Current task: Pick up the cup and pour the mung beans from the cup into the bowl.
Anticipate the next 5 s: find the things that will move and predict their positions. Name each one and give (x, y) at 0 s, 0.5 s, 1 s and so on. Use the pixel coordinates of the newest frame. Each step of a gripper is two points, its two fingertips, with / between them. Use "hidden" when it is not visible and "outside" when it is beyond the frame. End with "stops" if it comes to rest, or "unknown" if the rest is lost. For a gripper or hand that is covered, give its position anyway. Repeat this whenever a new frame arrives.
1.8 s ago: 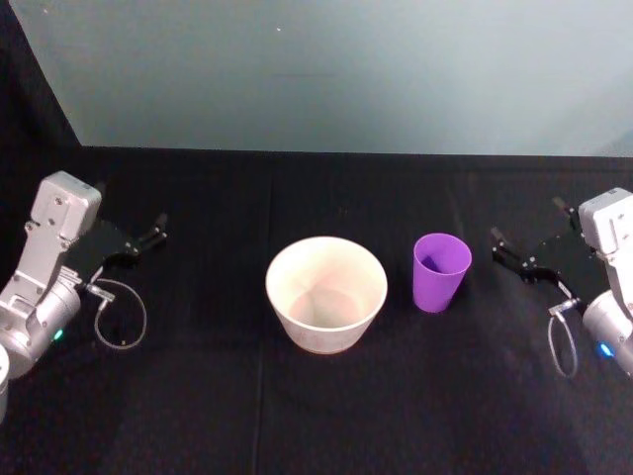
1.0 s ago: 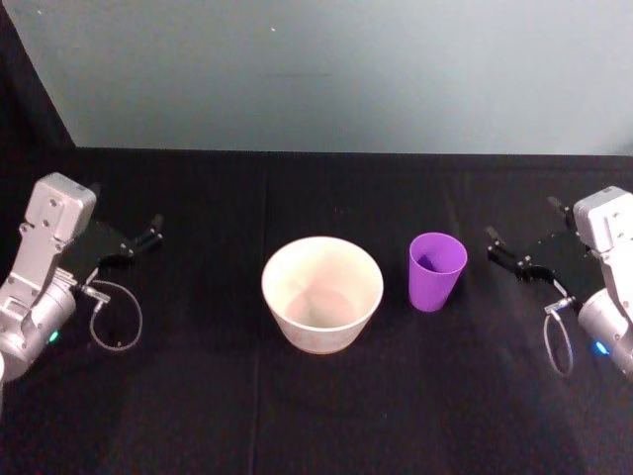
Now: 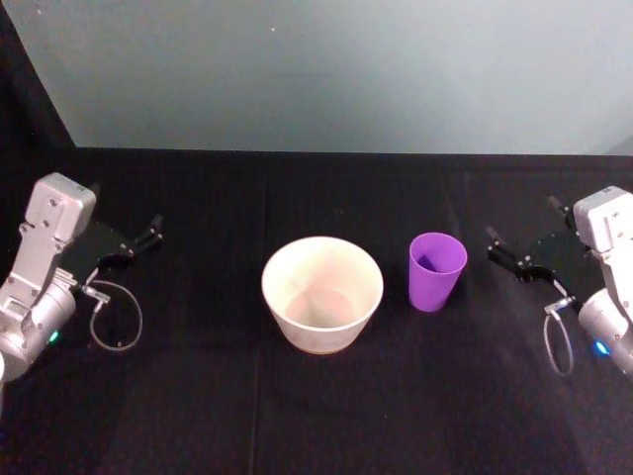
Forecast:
purple plastic cup: (438, 271) (438, 271) (438, 271) (438, 271) (438, 271) (438, 271) (438, 271) (438, 272) (437, 273) (451, 253) (488, 203)
robot's right gripper: (491, 230)/(549, 200) (501, 235)/(560, 204) (483, 275)/(535, 241) (448, 296)/(493, 261) (421, 275)/(465, 242) (399, 264)/(442, 232) (397, 264)/(440, 233) (402, 269)/(445, 237) (407, 267)/(443, 241) (412, 258)/(445, 235) (454, 200)/(490, 179)

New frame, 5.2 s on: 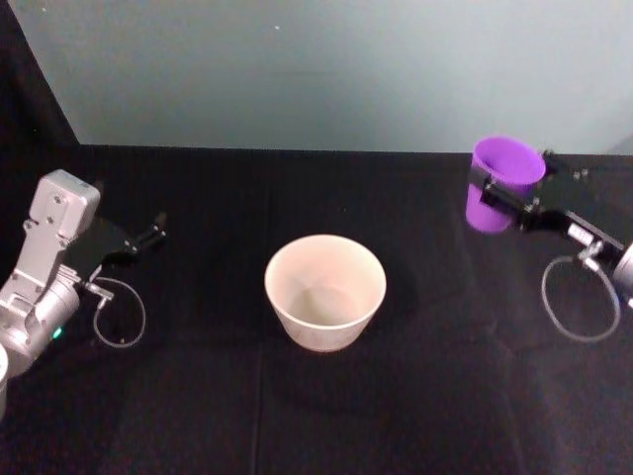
purple plastic cup: (502, 183) (507, 171) (511, 158) (511, 159) (511, 162) (511, 162) (511, 162) (511, 162) (511, 158) stops
robot's right gripper: (473, 173)/(510, 150) (486, 147)/(526, 123) stops

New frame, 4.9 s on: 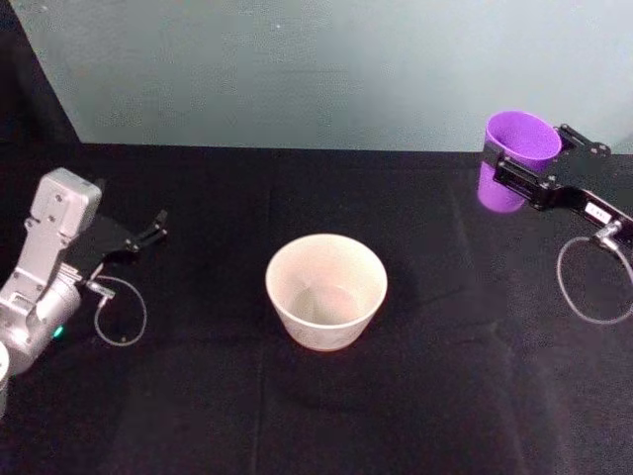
purple plastic cup: (516, 159) (516, 161) (515, 163) (514, 164) (513, 163) (511, 162) (511, 160) (511, 158) (511, 158) (506, 160) (469, 154)
robot's right gripper: (485, 150)/(524, 126) (485, 150)/(524, 126) (485, 150)/(524, 126) (485, 150)/(524, 126) (485, 150)/(524, 126) (485, 150)/(524, 126) (485, 150)/(524, 126) (485, 150)/(524, 126) (485, 150)/(524, 126) (480, 151)/(519, 126) (445, 142)/(482, 117)

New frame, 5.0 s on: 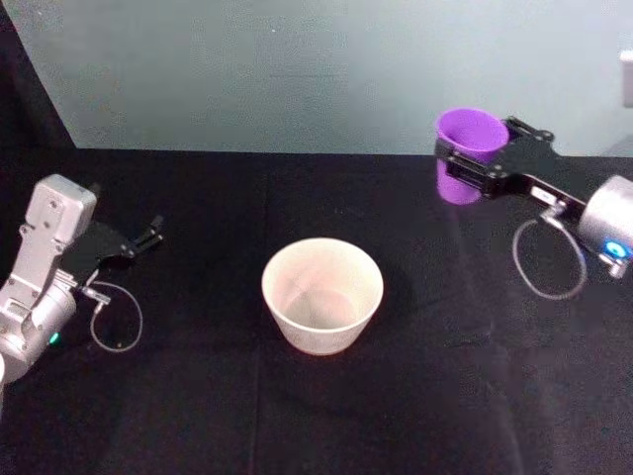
purple plastic cup: (469, 154) (430, 175) (405, 203) (401, 206) (396, 209) (391, 212) (388, 211) (385, 210) (381, 205) (376, 200) (390, 192)
green mung beans: hidden hidden (418, 215) (407, 218) (396, 221) (384, 228) (366, 248) (348, 269) (330, 292) (319, 307) (320, 307)
robot's right gripper: (445, 142)/(482, 117) (404, 174)/(437, 139) (388, 221)/(409, 173) (377, 234)/(389, 184) (369, 240)/(375, 191) (365, 242)/(364, 196) (362, 242)/(352, 201) (362, 240)/(349, 202) (364, 235)/(345, 202) (366, 228)/(338, 206) (371, 222)/(353, 190)

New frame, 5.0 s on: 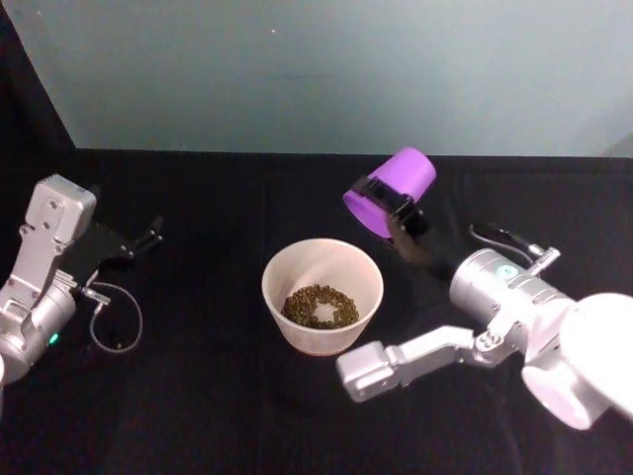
purple plastic cup: (390, 192) (417, 165) (439, 166) (449, 171) (449, 176) (450, 207) (440, 250) (439, 268) (436, 275) stops
robot's right gripper: (371, 222)/(353, 190) (392, 187)/(412, 139) (413, 170)/(450, 138) (424, 164)/(460, 142) (425, 161)/(462, 138) (428, 200)/(458, 173) (414, 247)/(441, 219) (413, 267)/(438, 238) (411, 273)/(437, 244) (411, 272)/(438, 243) (408, 278)/(443, 240)

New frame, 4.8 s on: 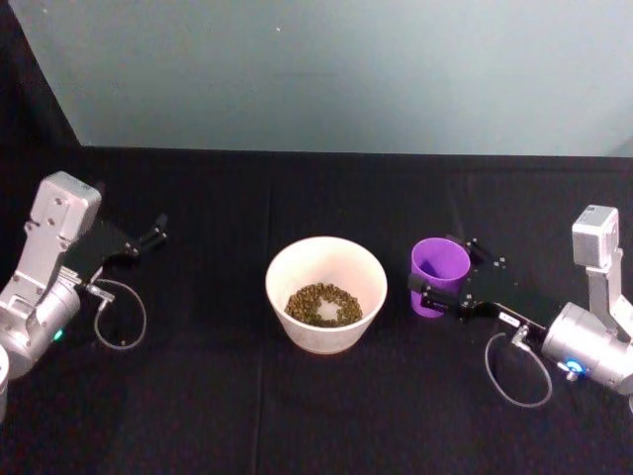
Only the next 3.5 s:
robot's right gripper: (408, 277)/(442, 240) (408, 274)/(444, 236) (430, 234)/(474, 202) (469, 197)/(529, 171) (488, 195)/(553, 173) (495, 197)/(559, 176) stops

